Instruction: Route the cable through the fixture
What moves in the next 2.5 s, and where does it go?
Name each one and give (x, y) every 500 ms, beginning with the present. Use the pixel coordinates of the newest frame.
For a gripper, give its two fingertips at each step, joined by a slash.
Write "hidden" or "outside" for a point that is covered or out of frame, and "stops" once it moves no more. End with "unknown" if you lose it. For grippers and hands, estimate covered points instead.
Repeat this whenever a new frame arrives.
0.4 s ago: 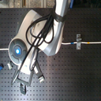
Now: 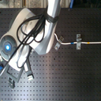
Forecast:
robot's right gripper: (31, 50)/(31, 49) (27, 48)/(28, 47) (28, 46)/(28, 45) (28, 44)/(28, 43) (28, 43)/(29, 42) (28, 42)/(29, 41)

